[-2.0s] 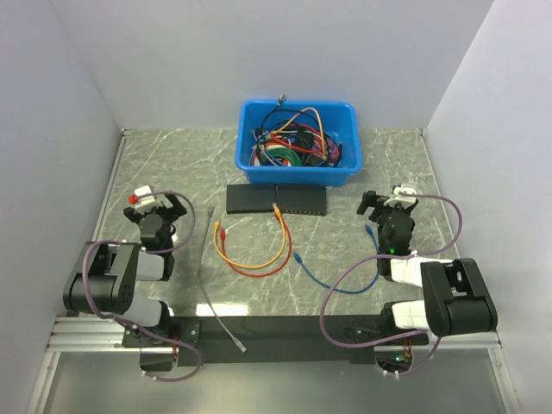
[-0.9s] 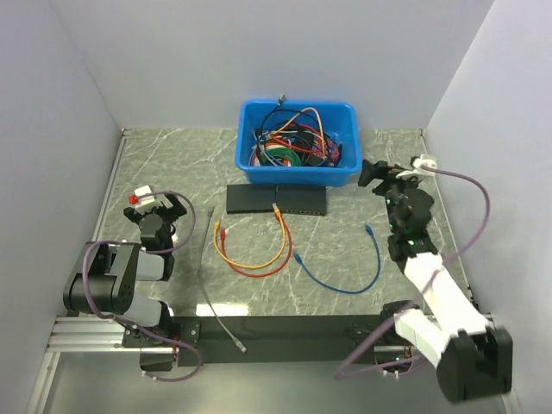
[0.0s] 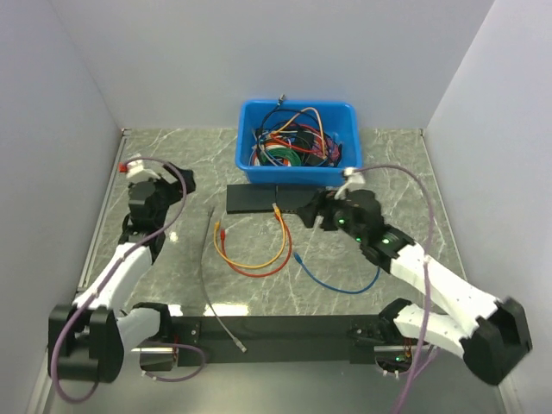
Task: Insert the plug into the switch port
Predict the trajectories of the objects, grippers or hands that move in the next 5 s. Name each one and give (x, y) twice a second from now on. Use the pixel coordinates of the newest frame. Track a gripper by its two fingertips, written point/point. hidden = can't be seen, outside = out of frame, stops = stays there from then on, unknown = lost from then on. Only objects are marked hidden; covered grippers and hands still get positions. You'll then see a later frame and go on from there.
yellow network cable: (254, 244) (254, 244) (254, 244) (254, 244) (256, 242) (263, 236) (267, 245) (266, 253) (262, 268) (258, 274) (260, 263)
robot's left gripper: (166, 183)/(190, 171) (184, 207)/(209, 197) (154, 222)/(177, 206) (154, 225)/(176, 208) (154, 225)/(176, 207) (154, 216)/(175, 200) (185, 206)/(200, 197) (232, 216)/(242, 216) (225, 214)/(235, 215) (220, 215)/(229, 218) (221, 219)/(229, 218)
robot's right gripper: (297, 211)/(318, 211) (241, 227)/(258, 221) (215, 230)/(227, 225) (205, 240)/(216, 234) (208, 244)/(217, 240) (226, 242)/(226, 242) (245, 240)/(245, 240) (241, 248)/(241, 248) (246, 275)/(246, 275) (250, 286)/(250, 286) (247, 257)/(247, 257)

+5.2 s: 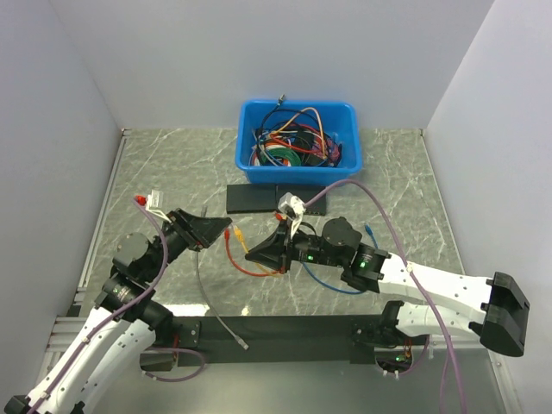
yellow network cable: (261, 256) (259, 255) (255, 254) (253, 252) (254, 250) (257, 247) (257, 243) (258, 239) (261, 235) (271, 225) (285, 213)
robot's left gripper: (221, 219)/(230, 217) (223, 219)/(229, 217) (226, 219)/(228, 219) (225, 221)/(225, 221) (223, 222)/(223, 222) (223, 222)/(223, 222) (223, 223)/(223, 223) (221, 222)/(222, 222) (220, 224)/(221, 223) (206, 227)/(224, 215) (201, 212)/(221, 200)
robot's right gripper: (246, 254)/(246, 254) (243, 256)/(243, 256) (236, 251)/(236, 251) (230, 238)/(243, 225) (230, 236)/(239, 229) (223, 237)/(232, 230) (222, 238)/(228, 233) (223, 237)/(225, 235) (224, 237)/(226, 236) (267, 203)/(269, 203) (274, 186)/(276, 186)

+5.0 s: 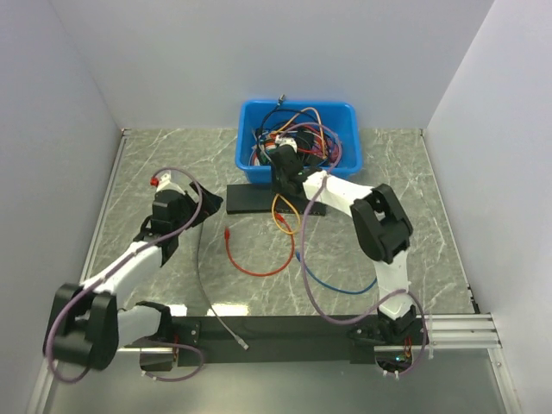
yellow network cable: (286, 212) (279, 215) (272, 221) (257, 239) (264, 271) (315, 244) (327, 237) (312, 247) (308, 252) (304, 250) (301, 248)
black network switch: (251, 198) (251, 198) (251, 198) (252, 199) (254, 199) (254, 199) (254, 201) (254, 209) (254, 217) stops
red network cable: (262, 251) (262, 251) (262, 251) (262, 255) (259, 275) (264, 272) stops
robot's left gripper: (201, 211)/(221, 198) (214, 201)/(230, 190) (225, 197)/(239, 188) (232, 219)/(246, 212) (214, 180)/(230, 172) (228, 178)/(241, 172) (233, 182)/(245, 177) (230, 212)/(241, 206) (226, 207)/(238, 203) (235, 214)/(247, 209) (229, 211)/(243, 205)
robot's right gripper: (275, 187)/(277, 187) (274, 188)/(276, 188) (262, 196)/(264, 196) (242, 210)/(244, 210) (272, 232)/(274, 232) (350, 175)/(352, 176) (286, 222)/(288, 221) (270, 245)/(272, 244) (265, 256)/(267, 255) (259, 252)/(261, 251) (258, 247)/(259, 247)

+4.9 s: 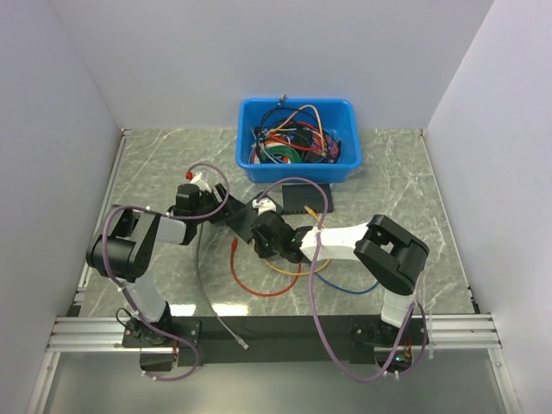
yellow network cable: (301, 248) (301, 248) (301, 247) (301, 246) (300, 246) (300, 246) (302, 244) (303, 242) (303, 241) (305, 239) (308, 236)
robot's left gripper: (230, 211)/(244, 205) (228, 211)/(243, 206) (229, 211)/(244, 207) (231, 212)/(246, 208) (231, 212)/(246, 209) (233, 210)/(248, 207) (234, 209)/(249, 207) (237, 208)/(252, 206) (238, 206)/(252, 204) (238, 205)/(253, 204) (240, 209)/(255, 208)
robot's right gripper: (257, 248)/(259, 247) (259, 246)/(260, 246) (258, 245)/(260, 244) (258, 245)/(259, 244) (256, 243)/(258, 242) (256, 243)/(257, 242) (257, 241)/(259, 241) (258, 240)/(260, 239) (259, 237)/(261, 236) (260, 235)/(261, 234) (266, 232)/(268, 231)

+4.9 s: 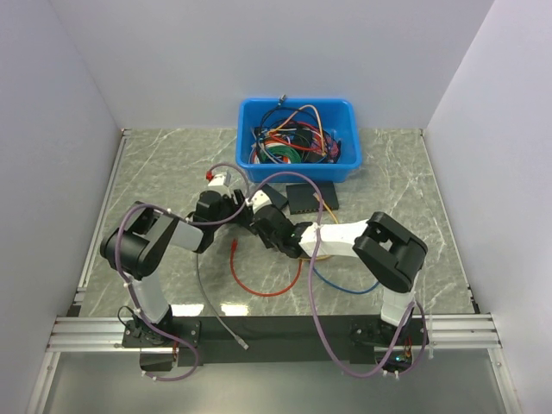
yellow network cable: (308, 236) (311, 235) (313, 235) (316, 235) (321, 235) (327, 239) (317, 244) (309, 246) (300, 247) stops
black network switch: (260, 209) (261, 210) (263, 213) (266, 215) (274, 219) (275, 221) (266, 228) (257, 232) (247, 234) stops
robot's left gripper: (239, 208)/(254, 208) (242, 216)/(257, 216) (245, 220)/(261, 220) (247, 222)/(263, 221) (252, 225)/(273, 226) (253, 224)/(277, 222) (240, 232)/(266, 226) (227, 238)/(253, 229) (217, 240)/(243, 231) (196, 234)/(224, 226) (189, 232)/(214, 221)
robot's right gripper: (265, 232)/(267, 231) (269, 235)/(271, 234) (273, 237)/(274, 235) (273, 237)/(275, 236) (279, 239)/(280, 238) (282, 240)/(284, 239) (270, 252)/(272, 251) (255, 257)/(263, 251) (239, 261)/(254, 251) (229, 248)/(246, 234) (247, 237)/(268, 227)

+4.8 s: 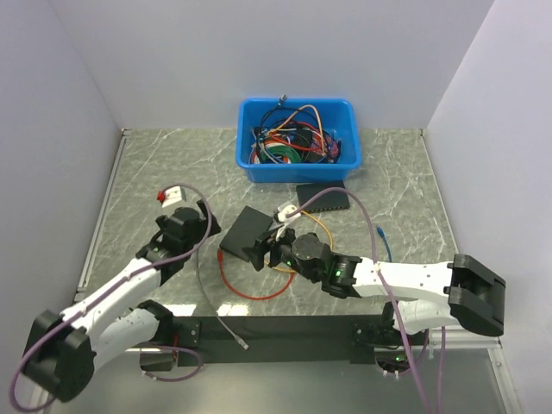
yellow network cable: (303, 248) (302, 248) (301, 248) (293, 250) (282, 254) stops
robot's left gripper: (187, 229)/(214, 218) (207, 236)/(229, 225) (224, 252)/(246, 242) (225, 253)/(248, 243) (213, 245)/(237, 234) (196, 234)/(221, 222) (174, 239)/(199, 224) (168, 247)/(193, 231) (159, 253)/(184, 236) (161, 247)/(184, 228) (162, 240)/(184, 220)
robot's right gripper: (243, 247)/(262, 234) (255, 198)/(277, 196) (249, 217)/(268, 215) (248, 220)/(265, 219) (244, 225)/(262, 223) (240, 227)/(259, 219) (211, 257)/(227, 248) (209, 265)/(220, 259) (204, 269)/(213, 264) (214, 269)/(228, 263) (217, 265)/(230, 260)

